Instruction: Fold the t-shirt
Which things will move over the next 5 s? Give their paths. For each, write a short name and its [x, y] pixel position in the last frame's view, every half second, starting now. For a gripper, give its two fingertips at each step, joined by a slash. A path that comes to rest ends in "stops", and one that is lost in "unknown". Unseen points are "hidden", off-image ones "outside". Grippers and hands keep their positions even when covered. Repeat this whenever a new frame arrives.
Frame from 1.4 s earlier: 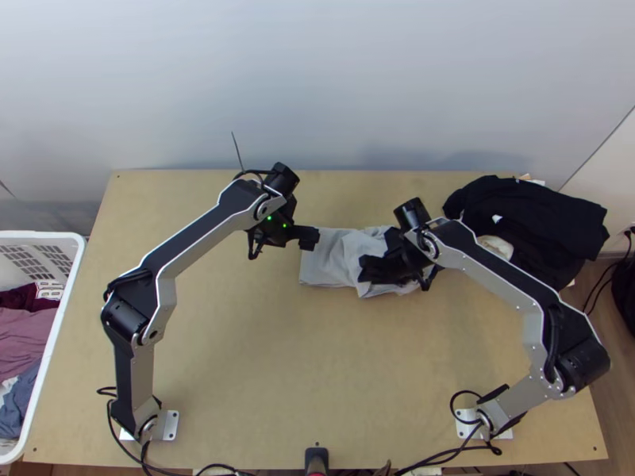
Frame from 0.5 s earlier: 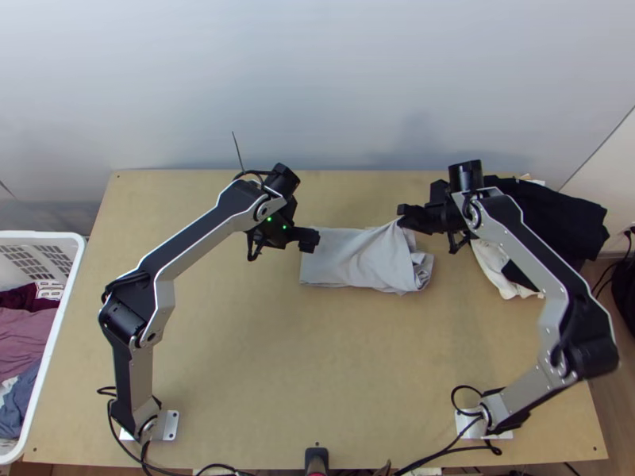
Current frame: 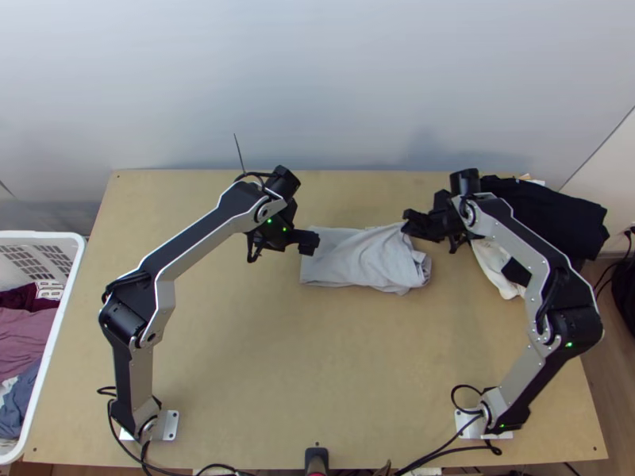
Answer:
light grey t-shirt: [366, 258] [365, 259] [365, 259] [364, 260] [365, 260] [366, 261] [366, 261] [367, 259] [370, 255] [413, 230] [499, 177]
robot's left gripper: [282, 250]/[312, 254] [292, 230]/[322, 233] [311, 238]/[340, 243] [293, 242]/[322, 246] [289, 227]/[319, 230] [266, 210]/[300, 211] [251, 210]/[286, 211] [250, 211]/[285, 212] [248, 213]/[283, 214] [243, 213]/[279, 214] [228, 219]/[264, 218]
robot's right gripper: [402, 228]/[411, 232] [381, 213]/[408, 223] [366, 240]/[393, 248] [376, 273]/[402, 280] [377, 249]/[405, 252] [350, 290]/[376, 264] [359, 299]/[371, 265] [361, 287]/[371, 256] [366, 267]/[368, 263] [388, 227]/[392, 223] [480, 166]/[486, 163]

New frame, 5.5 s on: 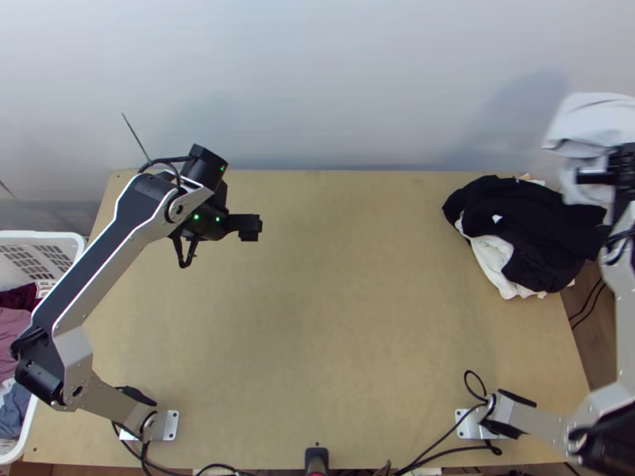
light grey t-shirt: [596, 145] [576, 183] [549, 195] [545, 201] [548, 201] [546, 209] stops
robot's left gripper: [220, 234]/[256, 234] [204, 236]/[239, 234] [192, 236]/[228, 233] [194, 237]/[229, 234] [198, 239]/[233, 236] [190, 243]/[225, 240] [191, 247]/[226, 244] [177, 246]/[214, 241] [138, 253]/[178, 246] [110, 279]/[150, 269] [100, 293]/[140, 283]
robot's right gripper: [631, 131]/outside [600, 166]/[607, 166] [547, 177]/[554, 177] [513, 212]/[550, 209] [533, 164]/[580, 167] [514, 199]/[552, 203] [508, 224]/[545, 228] [511, 185]/[552, 190] [483, 189]/[527, 188] [445, 261]/[484, 254] [449, 294]/[489, 287]

